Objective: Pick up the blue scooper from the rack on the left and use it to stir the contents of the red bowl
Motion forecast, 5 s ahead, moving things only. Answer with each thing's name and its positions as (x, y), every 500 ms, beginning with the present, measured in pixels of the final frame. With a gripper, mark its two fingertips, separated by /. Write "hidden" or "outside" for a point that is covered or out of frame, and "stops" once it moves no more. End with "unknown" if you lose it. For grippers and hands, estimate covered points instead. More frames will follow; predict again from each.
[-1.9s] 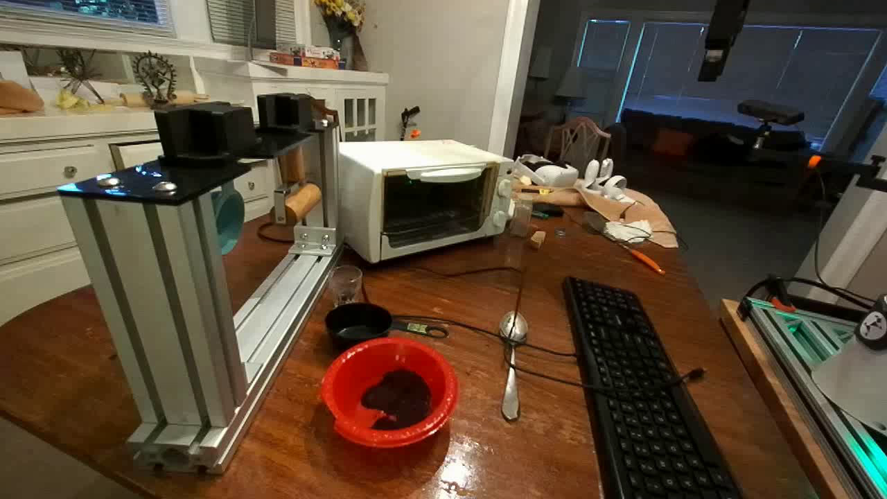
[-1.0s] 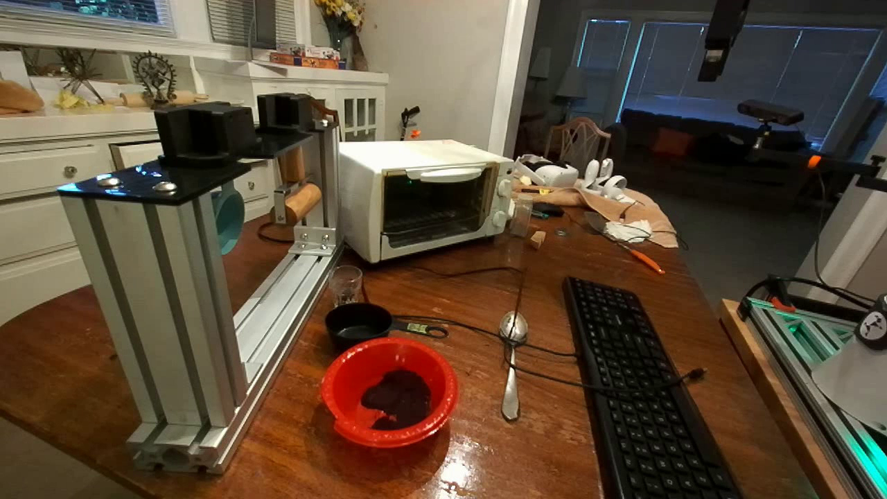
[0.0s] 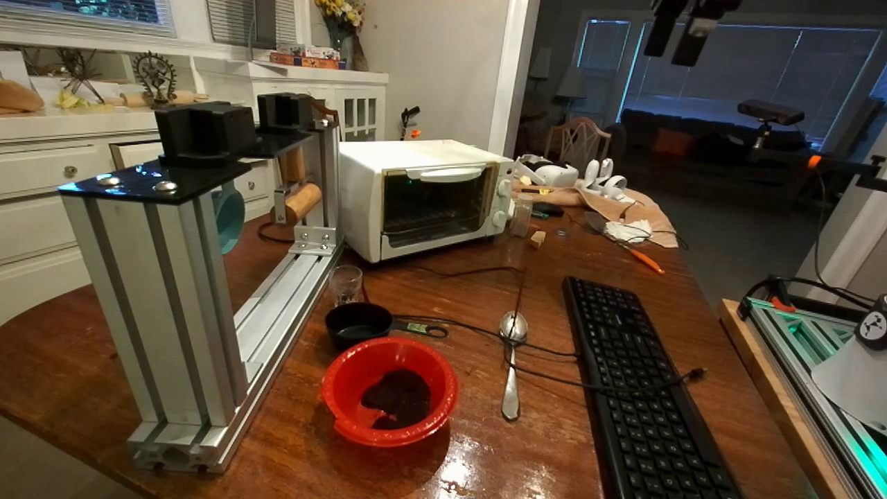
gripper: (647, 55)/(676, 65) (527, 26)/(551, 33) (418, 6)/(416, 5) (383, 5)/outside (369, 5)/outside (314, 9)/(292, 5) (277, 51)/(251, 57) (257, 75)/(226, 85) (249, 79)/(214, 89) (248, 88)/(213, 99) (234, 104)/(195, 116)

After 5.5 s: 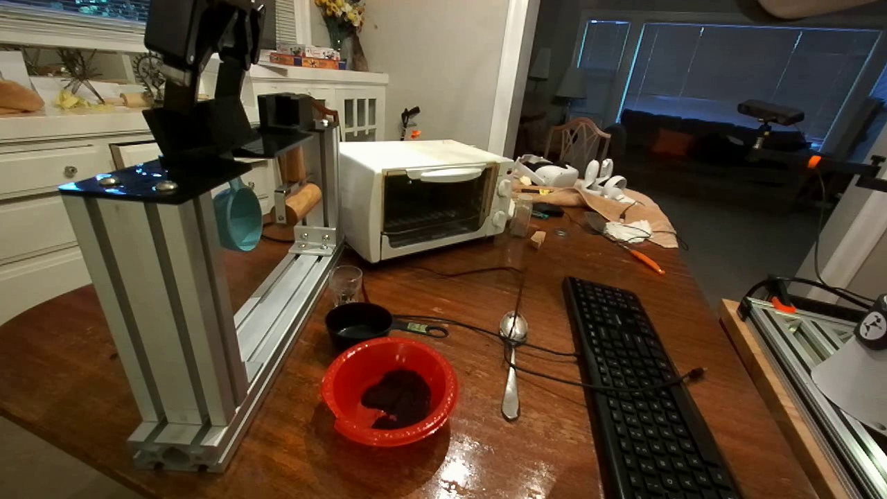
blue scooper with black block handle: (213, 168) (212, 169) (212, 169) (212, 169) (212, 169) (212, 169) (212, 169) (212, 169) (212, 169) (212, 167) (213, 139)
gripper: (225, 102)/(183, 113) (242, 105)/(204, 116) (242, 112)/(204, 123) (233, 124)/(200, 135) (231, 115)/(192, 126) (236, 118)/(200, 129) (238, 114)/(197, 123) (240, 118)/(201, 127) (235, 125)/(206, 133) (235, 124)/(206, 131) (238, 94)/(207, 97)

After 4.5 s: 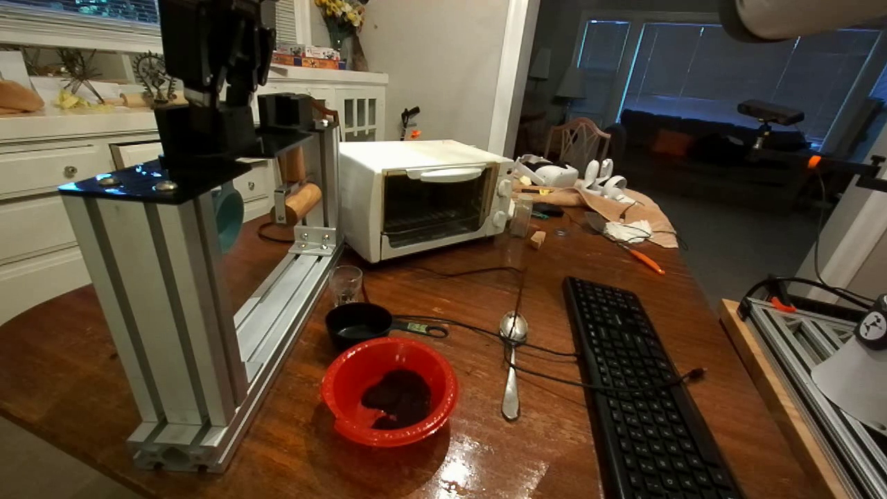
blue scooper with black block handle: (212, 169) (213, 141) (246, 144) (280, 149) (298, 167) (319, 196) (342, 229) (365, 262) (394, 299) (404, 317) (409, 327)
gripper: (235, 125)/(206, 132) (237, 94)/(206, 97) (265, 105)/(236, 106) (305, 105)/(282, 105) (316, 125)/(291, 120) (360, 151)/(343, 147) (365, 181)/(350, 181) (386, 218)/(375, 223) (410, 253)/(406, 261) (414, 271)/(415, 281) (415, 281)/(421, 295)

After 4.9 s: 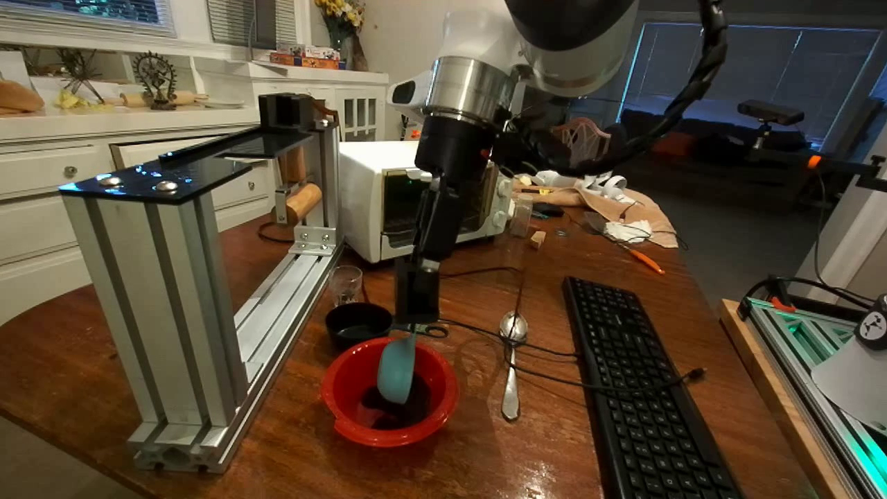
blue scooper with black block handle: (409, 326) (410, 337) (411, 348) (403, 353) (390, 337) (414, 336) (420, 350) (405, 351) (393, 345) (401, 354) (408, 364)
red bowl: (389, 392) (392, 396) (394, 399) (396, 402) (393, 390) (391, 384) (398, 395) (399, 402) (395, 401) (401, 406) (408, 411)
gripper: (415, 280)/(421, 293) (419, 288)/(428, 304) (423, 302)/(434, 319) (411, 303)/(419, 321) (399, 295)/(404, 315) (417, 286)/(424, 308) (430, 305)/(441, 326) (405, 301)/(410, 323) (405, 286)/(410, 308) (425, 294)/(435, 317) (424, 314)/(435, 336)

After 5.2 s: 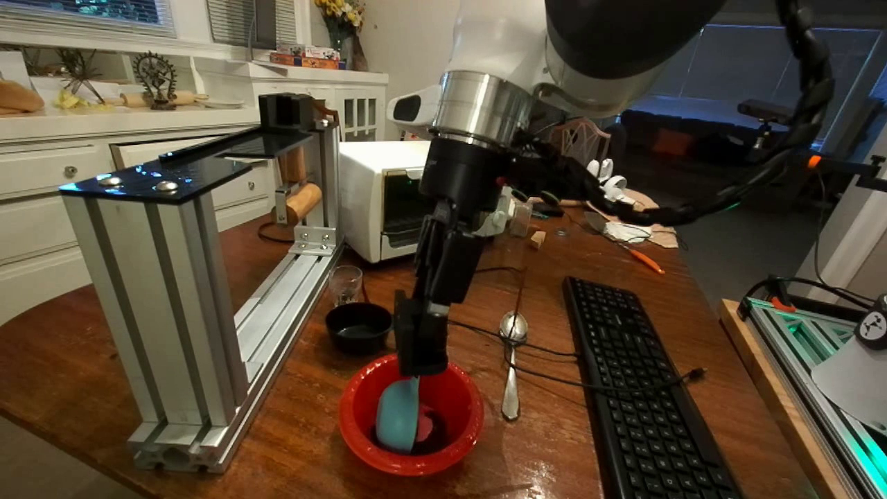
blue scooper with black block handle: (412, 367) (389, 354) (409, 341) (435, 347) (412, 334) (423, 310) (431, 310) (425, 312) (435, 304) (444, 302) (452, 304)
red bowl: (410, 413) (389, 402) (407, 385) (424, 391) stops
gripper: (417, 316)/(426, 338) (399, 305)/(404, 328) (416, 291)/(424, 314) (436, 298)/(449, 321) (417, 285)/(427, 299) (436, 261)/(455, 268) (441, 259)/(460, 265) (435, 268)/(452, 275) (436, 260)/(451, 265) (461, 264)/(482, 269) (465, 267)/(492, 272)

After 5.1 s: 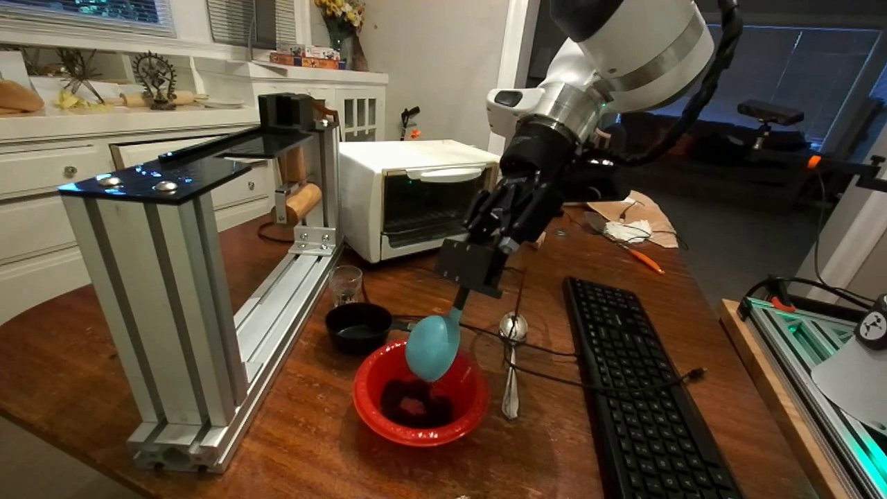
blue scooper with black block handle: (455, 305) (441, 300) (438, 303) (445, 306) (457, 304) (453, 271) (417, 234) (353, 214) (318, 196) (311, 176) (306, 164)
gripper: (464, 266)/(490, 273) (452, 261)/(475, 271) (453, 264)/(475, 274) (457, 268)/(477, 278) (466, 263)/(483, 272) (466, 235)/(480, 246) (427, 183)/(436, 196) (350, 177)/(349, 193) (331, 140)/(322, 152) (324, 121)/(312, 129) (313, 118)/(300, 127)

